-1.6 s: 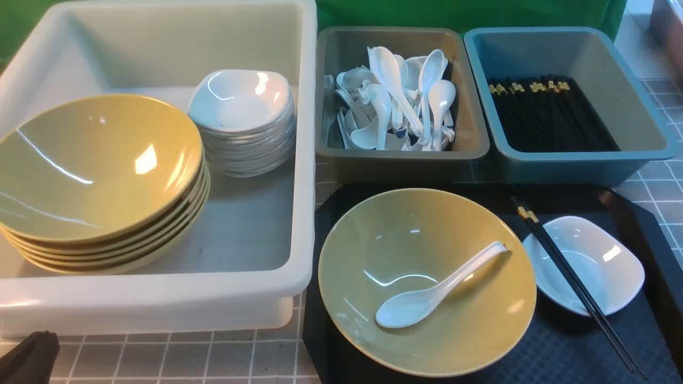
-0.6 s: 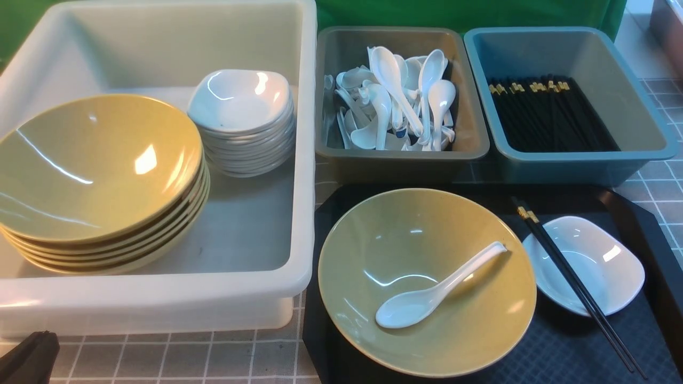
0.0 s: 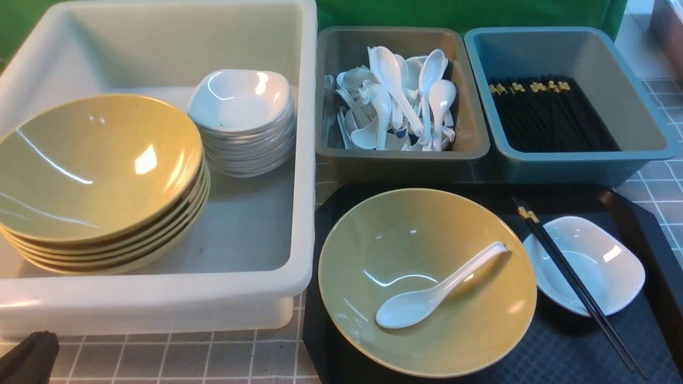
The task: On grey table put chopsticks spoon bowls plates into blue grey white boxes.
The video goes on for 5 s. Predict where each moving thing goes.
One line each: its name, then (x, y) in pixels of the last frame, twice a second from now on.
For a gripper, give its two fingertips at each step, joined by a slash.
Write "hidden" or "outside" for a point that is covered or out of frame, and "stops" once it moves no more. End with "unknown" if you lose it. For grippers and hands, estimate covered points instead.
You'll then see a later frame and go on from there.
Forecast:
black chopsticks: (579, 288) (579, 288) (579, 288) (579, 288) (579, 288) (579, 288) (580, 288) (581, 288) (582, 288) (585, 286) (594, 252)
robot's left gripper: (53, 341)/(53, 341) (59, 340)/(59, 340) (90, 315)/(90, 315) (90, 293)/(90, 293) (67, 269)/(67, 269) (240, 227)/(240, 227) (323, 220)/(323, 220) (338, 210)/(338, 210) (341, 217)/(341, 217) stops
robot's right gripper: outside outside outside outside outside (656, 238)/(658, 237) (546, 230)/(576, 221) (539, 250)/(559, 243) (542, 249)/(556, 245) (540, 256)/(556, 251) (558, 234)/(567, 231)

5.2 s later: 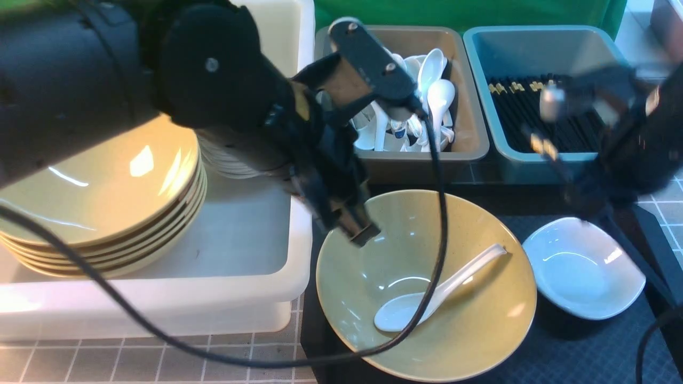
black chopsticks: (602, 220) (576, 66) (552, 105) (542, 121) hidden hidden hidden (542, 121) stops
white soup spoon: (435, 293) (435, 293) (435, 293) (435, 293) (436, 293) (435, 226) (433, 115) (428, 70) (423, 102) stops
robot's left gripper: (355, 201)/(355, 201) (430, 129)/(430, 129) (380, 140)/(380, 140) (280, 198)/(280, 198) (270, 221)/(270, 221) (272, 218)/(272, 218) (284, 182)/(284, 182) (291, 93)/(292, 94) (332, 102)/(357, 125) (372, 197)/(398, 226) (398, 232)/(406, 242)
robot's right gripper: (567, 196)/(577, 193) (552, 9)/(562, 9) (537, 72)/(556, 72) (481, 57)/(507, 41) (432, 265)/(431, 236) (432, 290)/(428, 268) (441, 191)/(441, 188) (405, 38)/(415, 34) (400, 5)/outside (498, 25)/(502, 21) (515, 64)/(515, 64)

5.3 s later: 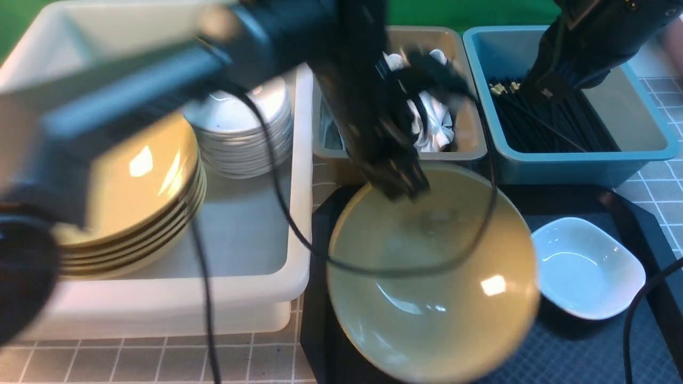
large yellow bowl: (432, 273) (201, 117) (79, 148) (87, 160) stops
small white dish: (584, 269) (584, 269) (584, 269) (584, 269) (584, 269) (577, 263) (560, 247) (544, 231) (442, 165) (213, 21) (237, 82)
robot's left gripper: (396, 188)/(397, 189) (130, 70)/(131, 70) outside outside (264, 122)/(275, 130) (501, 219)/(507, 225) (526, 223)/(560, 248) (536, 261)/(545, 268) (448, 69)/(449, 70) outside (211, 73)/(215, 74)
robot's right gripper: (513, 64)/(514, 64) (353, 114)/(354, 112) (334, 130)/(334, 128) (362, 119)/(362, 117) (554, 49)/(557, 46) outside outside outside (680, 179)/(682, 177) (479, 83)/(480, 81) (377, 80)/(379, 79)

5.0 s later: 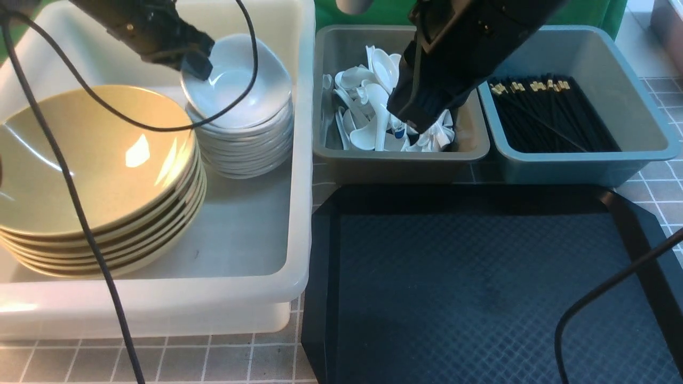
small white dish: (237, 82) (236, 94) stops
robot's left gripper: (211, 73)/(215, 74) outside/(210, 8) outside outside outside outside outside outside outside outside outside
robot's right gripper: (377, 80)/(379, 79) (396, 78)/(397, 76) (515, 52)/(517, 48) (665, 66)/(669, 61) (663, 96)/(670, 89) (655, 109)/(663, 101) outside outside stops

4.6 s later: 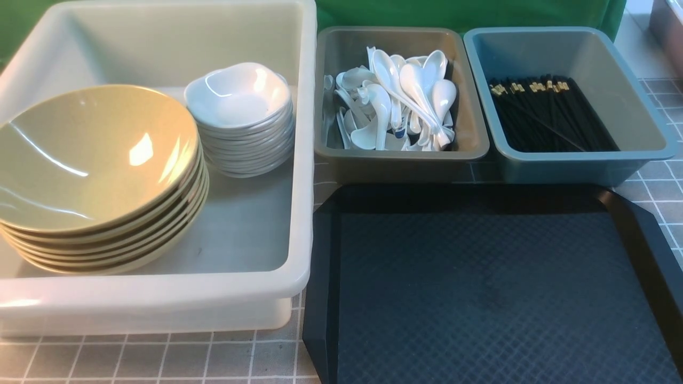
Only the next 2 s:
robot's left gripper: outside (10, 315)/(10, 315) (39, 341)/(39, 341) stops

